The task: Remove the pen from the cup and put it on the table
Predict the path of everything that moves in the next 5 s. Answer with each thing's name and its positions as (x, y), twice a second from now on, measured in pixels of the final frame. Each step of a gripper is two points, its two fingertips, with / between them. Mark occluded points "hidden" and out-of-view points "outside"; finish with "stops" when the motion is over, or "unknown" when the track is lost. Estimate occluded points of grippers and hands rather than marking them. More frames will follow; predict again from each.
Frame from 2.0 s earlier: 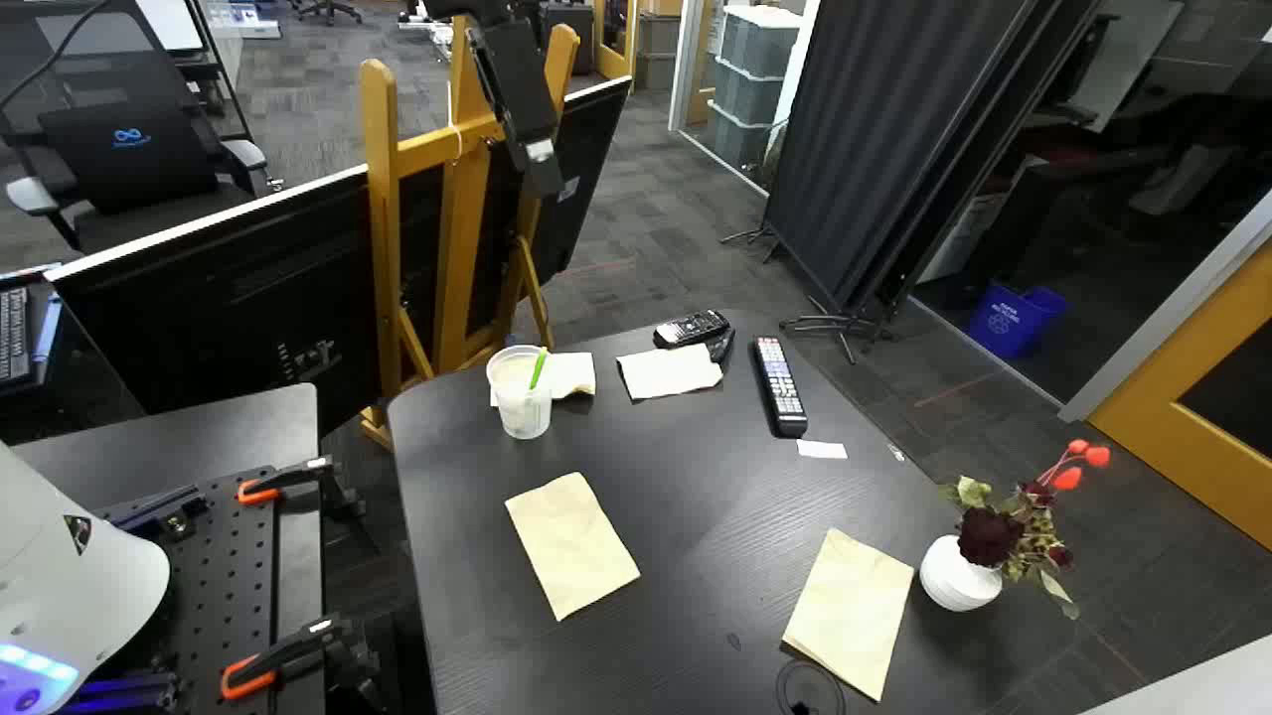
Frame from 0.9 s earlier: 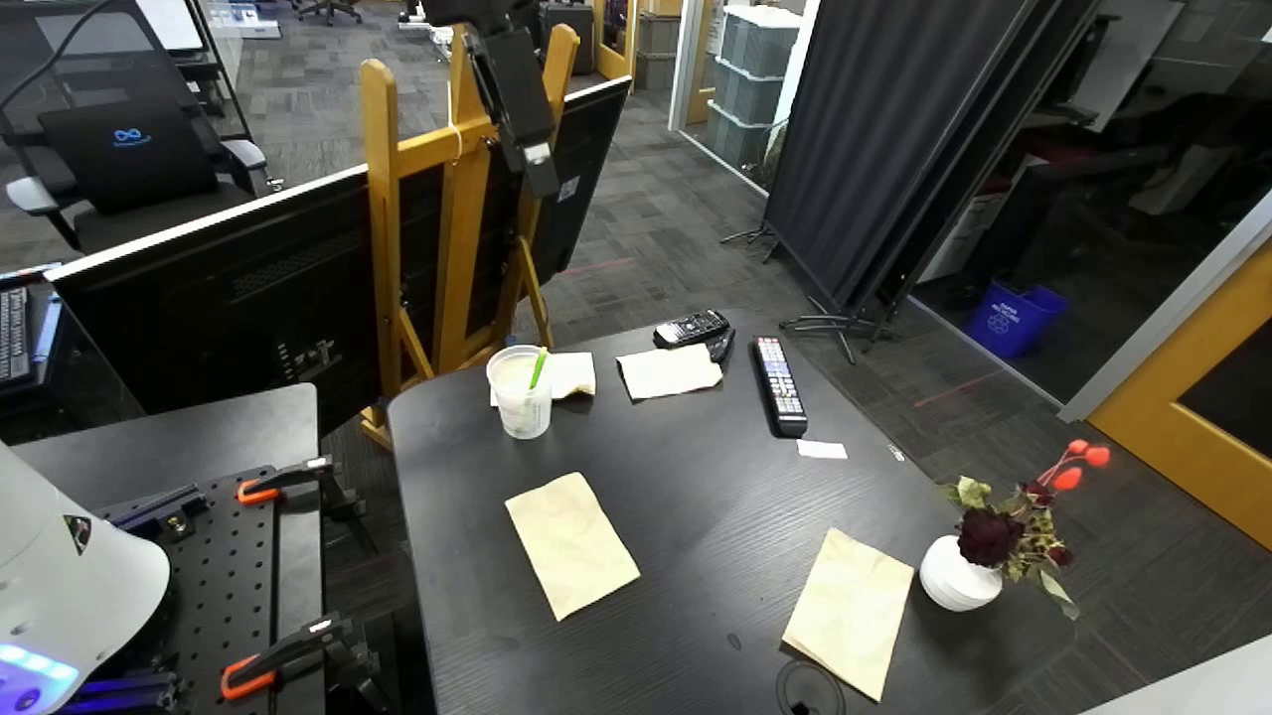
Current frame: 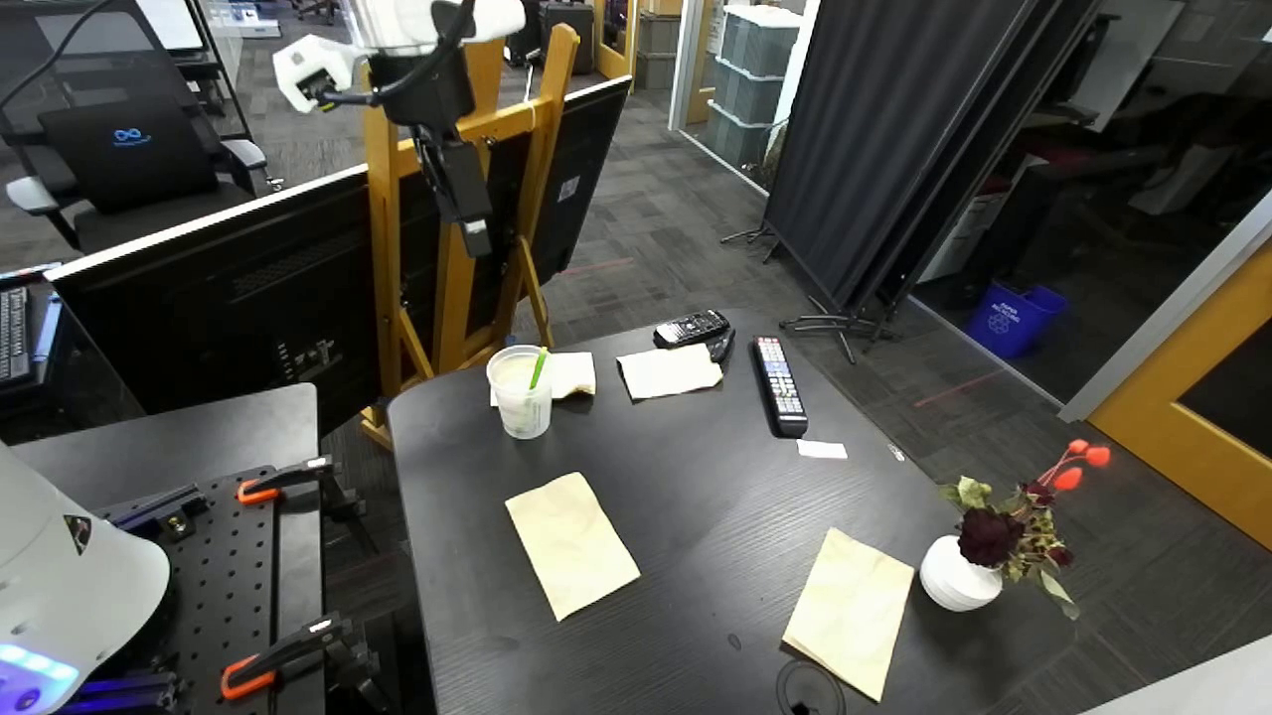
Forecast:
gripper: (483, 251)/(457, 220) (500, 297)/(474, 262) (503, 335)/(479, 297) (499, 352)/(474, 313) (501, 354)/(474, 316) (512, 360)/(474, 324) (522, 365)/(483, 334) (530, 363)/(500, 342) (540, 366)/(518, 351) (541, 370)/(522, 357) (549, 372)/(532, 360)

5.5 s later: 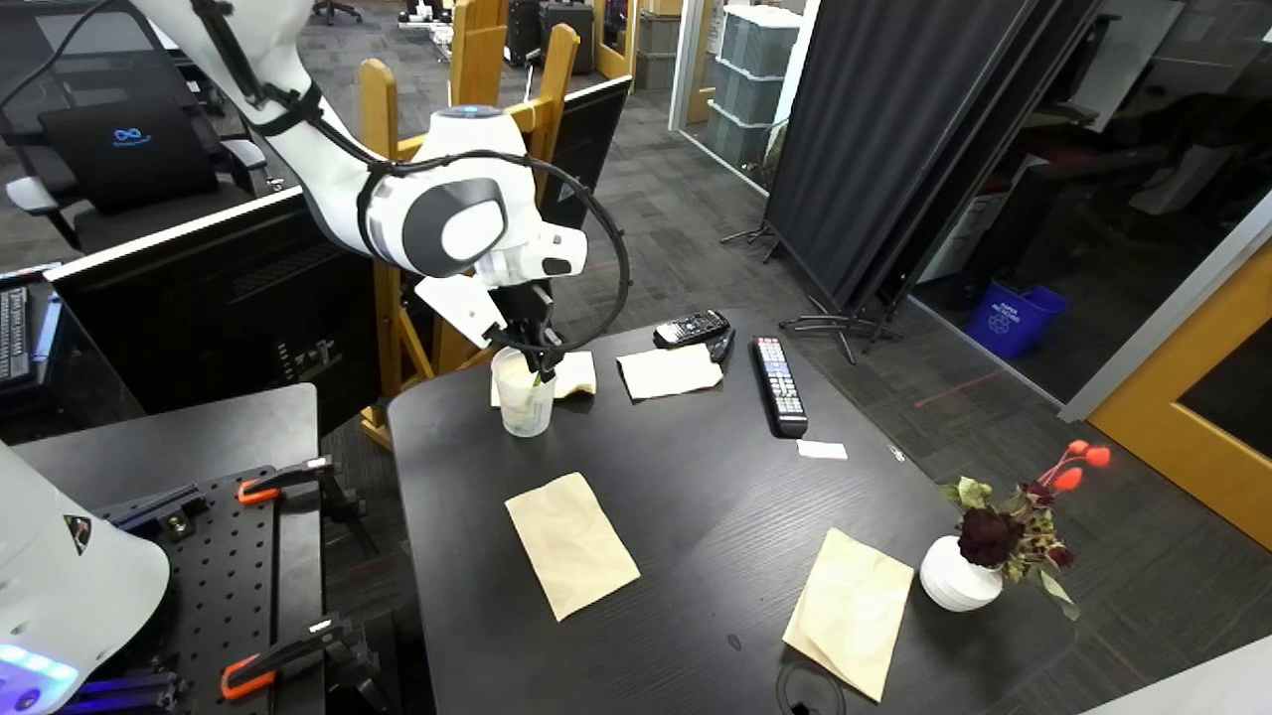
green pen: (533, 389) (541, 371) (549, 353) (558, 338) (588, 379) (617, 420) (647, 477) (671, 560) (663, 618) (641, 647) (664, 673)
gripper: (551, 377)/(538, 367) (546, 372)/(541, 368) (560, 342)/(555, 339) (573, 296)/(567, 293) (597, 278)/(592, 275) (633, 342)/(627, 338) (675, 440)/(668, 435) (700, 522)/(692, 516) (696, 583)/(688, 576) (673, 612)/(665, 605) (681, 627)/(649, 596)

